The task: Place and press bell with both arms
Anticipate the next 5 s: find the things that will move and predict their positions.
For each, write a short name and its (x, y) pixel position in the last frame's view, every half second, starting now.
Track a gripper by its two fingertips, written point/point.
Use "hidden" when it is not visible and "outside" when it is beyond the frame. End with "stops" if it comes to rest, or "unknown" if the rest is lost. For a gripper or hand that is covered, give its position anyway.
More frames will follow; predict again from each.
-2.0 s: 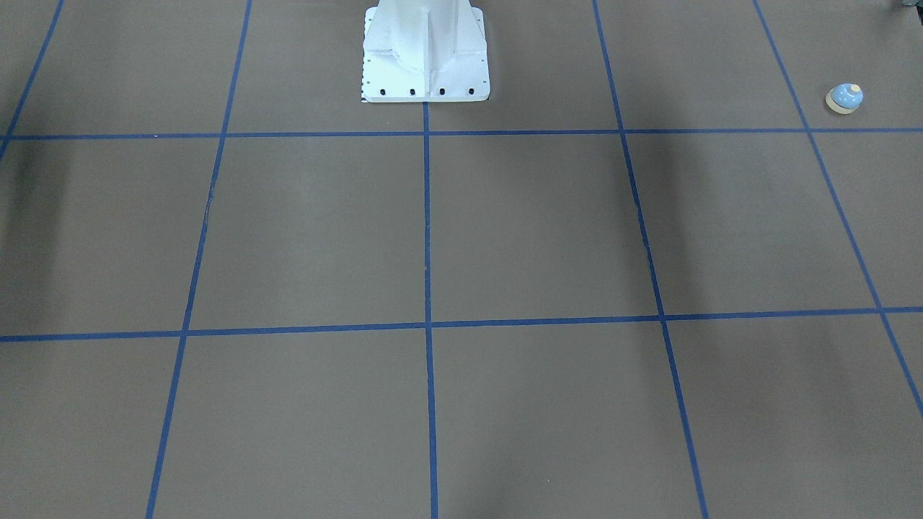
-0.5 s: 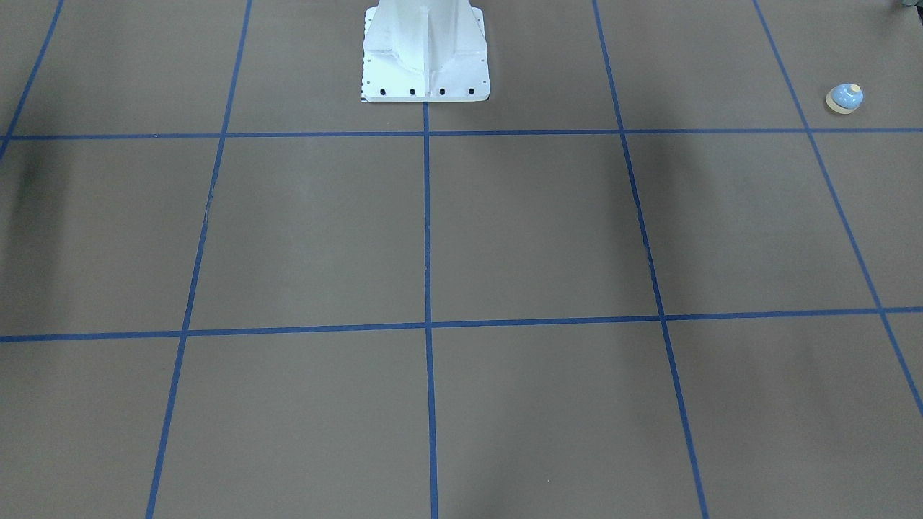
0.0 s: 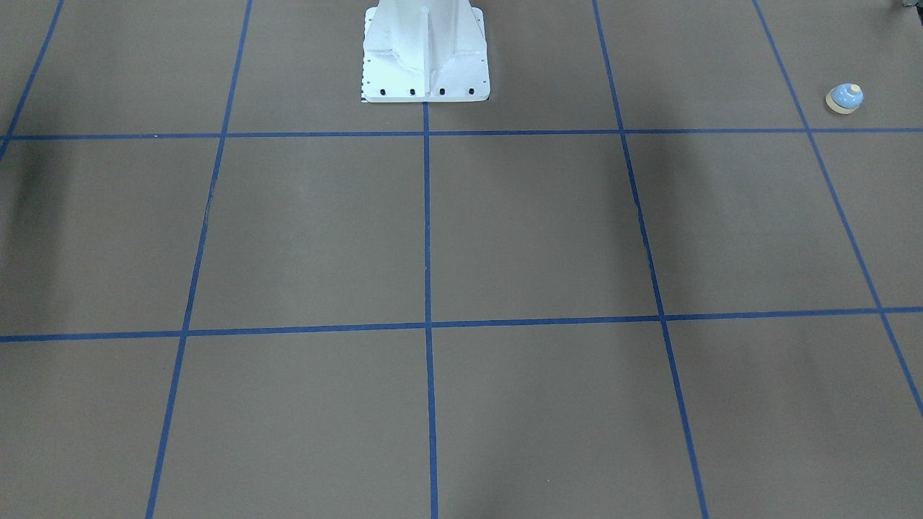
robot's left gripper: outside outside/(879, 169) (915, 127)/(870, 123) (903, 108)/(861, 103) (886, 104)/(844, 97) (879, 102)/(838, 94) (872, 104)/(833, 95) (868, 105)/(829, 96) (865, 105)/(827, 96) stops

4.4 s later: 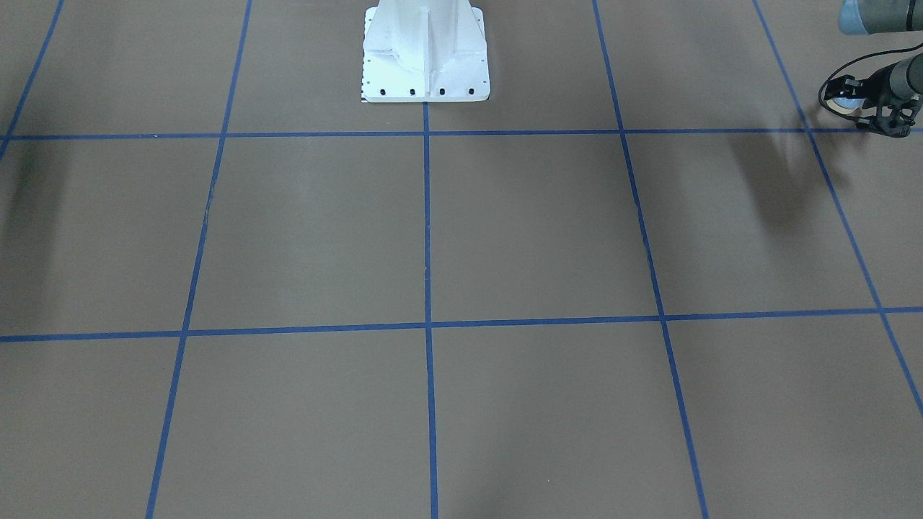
small blue bell: (845, 98) (844, 100) (842, 101) (841, 103) (841, 114) (834, 160) (827, 206) (789, 243) (680, 254) (570, 265) hidden
robot's left gripper: (862, 105)/(828, 97) (859, 105)/(830, 98) (856, 106)/(828, 99) (851, 112)/(823, 103) (857, 132)/(827, 123) (865, 179)/(832, 171) (853, 221)/(816, 213) (821, 254)/(781, 247) (713, 274)/(674, 271) (584, 269)/(546, 270) (500, 262)/(464, 264)

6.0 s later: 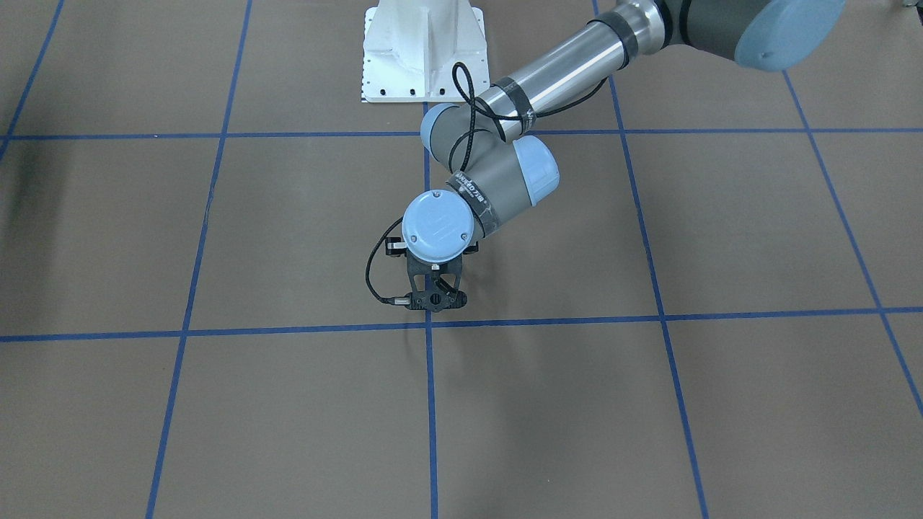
robot's left gripper: (447, 250)/(411, 251) (443, 252)/(406, 252) (449, 257)/(398, 257) (506, 258)/(448, 259) (688, 235)/(629, 230) (892, 225)/(826, 213) outside outside outside outside outside
robot's right gripper: outside outside outside outside outside (71, 235)/(7, 250) (186, 220)/(127, 233) (292, 203)/(231, 210) (354, 184)/(294, 192) (439, 204)/(382, 205) (466, 239)/(413, 240)

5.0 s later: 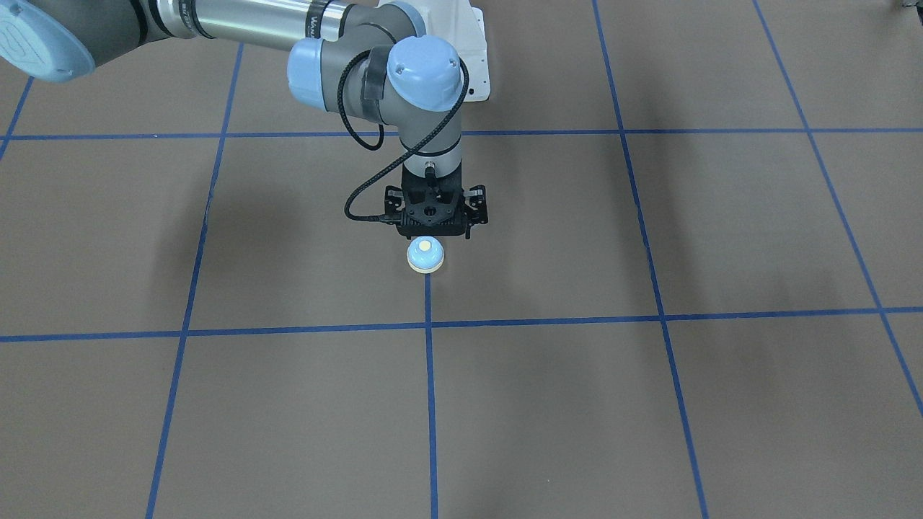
robot's right gripper: (466, 238)/(412, 238) (447, 249)/(417, 249) (432, 246)/(432, 246) (431, 244)/(431, 244) (427, 246)/(427, 246) (424, 247)/(424, 247) (422, 247)/(422, 247) (423, 246)/(423, 246) (428, 239)/(423, 239) (348, 245)/(300, 249) (99, 263)/(19, 282)

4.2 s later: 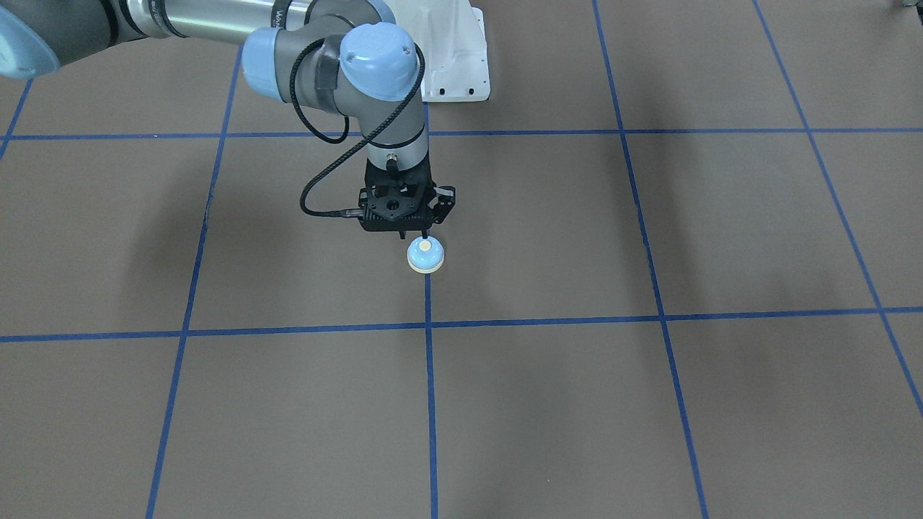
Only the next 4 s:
robot's right gripper: (421, 238)/(405, 239) (290, 251)/(221, 260) (19, 261)/outside outside outside stops

